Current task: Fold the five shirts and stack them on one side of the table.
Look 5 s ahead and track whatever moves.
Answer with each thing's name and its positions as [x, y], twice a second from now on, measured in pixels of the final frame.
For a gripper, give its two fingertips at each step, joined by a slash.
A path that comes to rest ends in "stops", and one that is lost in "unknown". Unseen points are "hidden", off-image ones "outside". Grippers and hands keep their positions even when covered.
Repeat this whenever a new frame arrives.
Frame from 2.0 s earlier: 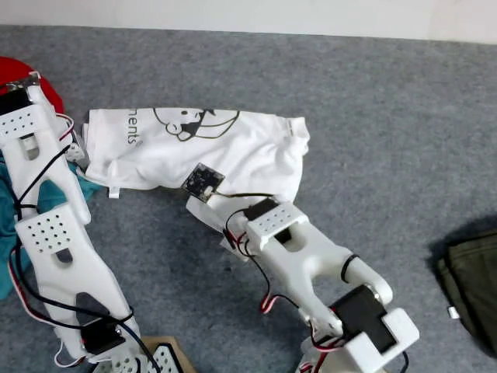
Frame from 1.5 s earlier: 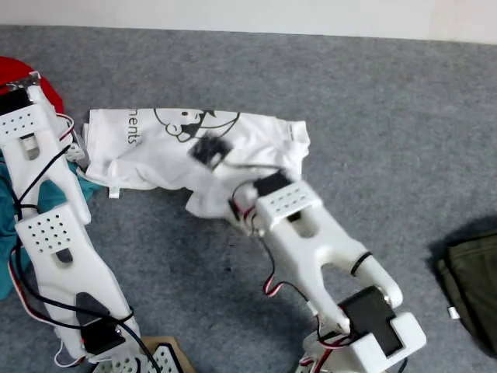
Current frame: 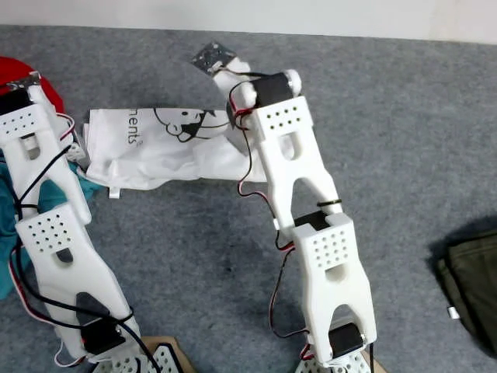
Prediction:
white printed T-shirt: [193, 148] [193, 148] [193, 148] [201, 149] [213, 151] [226, 153] [246, 155] [261, 157] stops
left gripper: [85, 170]/[78, 173] [82, 164]/[71, 163] [82, 162]/[71, 161] [84, 157]/[71, 158] [87, 151]/[71, 156] [90, 144]/[70, 154] [104, 139]/[81, 150] [134, 147]/[111, 153] [160, 160]/[141, 163] [163, 158]/[147, 162] [165, 158]/[150, 162]
right gripper: [228, 138]/[256, 129] [248, 168]/[272, 148] [267, 172]/[289, 158] [280, 169]/[298, 159] [298, 166]/[311, 160] [316, 163]/[324, 160] [339, 161]/[346, 160] [352, 149]/[366, 150] [345, 130]/[371, 134] stops

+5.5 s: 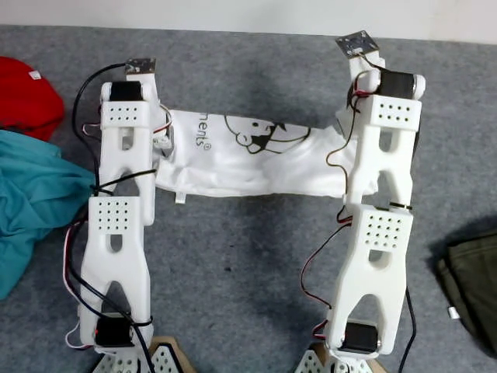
white printed T-shirt: [261, 157] [263, 157] [270, 156] [290, 153] [313, 146] [324, 161] [326, 166] stops
left gripper: [167, 158]/[154, 162] [169, 158]/[162, 160] [185, 151]/[179, 153] [242, 146]/[235, 147] [324, 156]/[318, 156] [358, 182]/[352, 181] [328, 154]/[310, 160] [285, 112]/[253, 127] [255, 107]/[225, 121] [234, 127]/[216, 133] [221, 139]/[210, 141]
right gripper: [339, 131]/[365, 136] [339, 131]/[365, 136] [339, 131]/[365, 136] [360, 137]/[385, 140] [411, 150]/[434, 152] [423, 164]/[445, 164] [405, 155]/[430, 157] [383, 141]/[410, 144] [360, 145]/[389, 147] [338, 162]/[367, 160] [326, 172]/[352, 168]

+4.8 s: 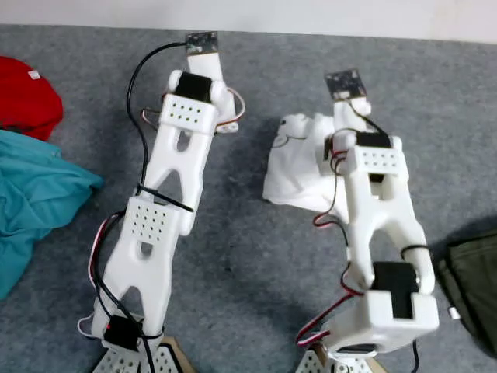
white printed T-shirt: [325, 166] [325, 166] [326, 165] [331, 169] [331, 174] [332, 176] [332, 176] [332, 176] [333, 177] [337, 178] [338, 179]
left gripper: [221, 139]/[210, 141] [221, 139]/[210, 141] [221, 139]/[210, 141] [221, 148]/[212, 150] [221, 147]/[212, 149] [254, 154]/[245, 155] [274, 161]/[264, 162] [263, 160]/[254, 161] [255, 157]/[246, 158] [250, 155]/[241, 156] [248, 155]/[239, 155]
right gripper: [325, 173]/[354, 168] [327, 172]/[349, 169] [346, 167]/[370, 164] [358, 188]/[385, 179] [364, 191]/[393, 182] [355, 184]/[385, 177] [361, 178]/[390, 177] [369, 168]/[402, 171] [372, 160]/[405, 165] [378, 159]/[408, 164] [382, 160]/[409, 165]

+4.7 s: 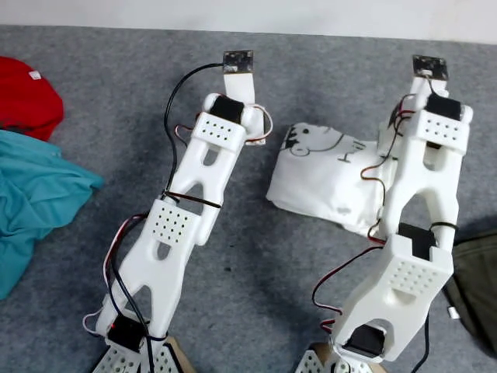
right gripper: [381, 159]/[409, 163] [383, 161]/[409, 166] [385, 163]/[408, 169] [388, 167]/[407, 172] [391, 170]/[406, 175] [394, 174]/[405, 179] [395, 175]/[405, 179] [401, 178]/[408, 180] [394, 169]/[406, 172] [375, 156]/[397, 160] [355, 157]/[381, 161]

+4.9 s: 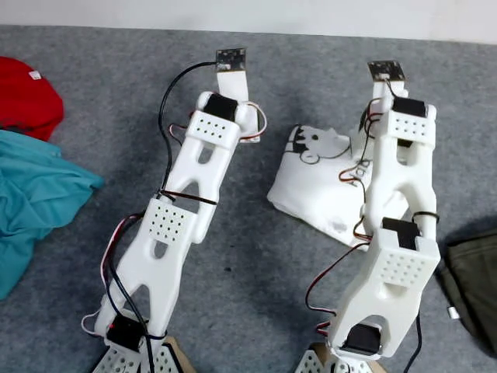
white printed T-shirt: [339, 185] [339, 181] [339, 184] [339, 185] [339, 183] [338, 178] [334, 174] [346, 166] [363, 154] [347, 151] [342, 155]
right gripper: [355, 159]/[381, 162] [356, 152]/[381, 158] [364, 157]/[393, 156] [374, 192]/[404, 190] [363, 208]/[390, 211] [362, 207]/[382, 210] [360, 199]/[377, 201] [390, 180]/[402, 183] [422, 156]/[430, 158] [397, 143]/[404, 144] [376, 150]/[391, 151]

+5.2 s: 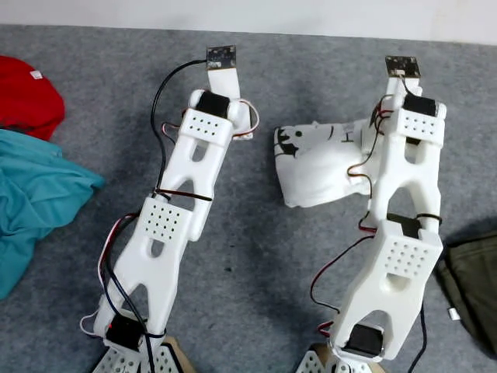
white printed T-shirt: [342, 159] [342, 157] [333, 162] [325, 164] [328, 162] [394, 133] [474, 161] [489, 211] [491, 248] [485, 268] [488, 281]
right gripper: [370, 158]/[390, 160] [372, 139]/[397, 144] [349, 156]/[373, 161] [336, 159]/[356, 163] [353, 157]/[361, 158] [428, 131]/[435, 132] outside outside outside outside outside

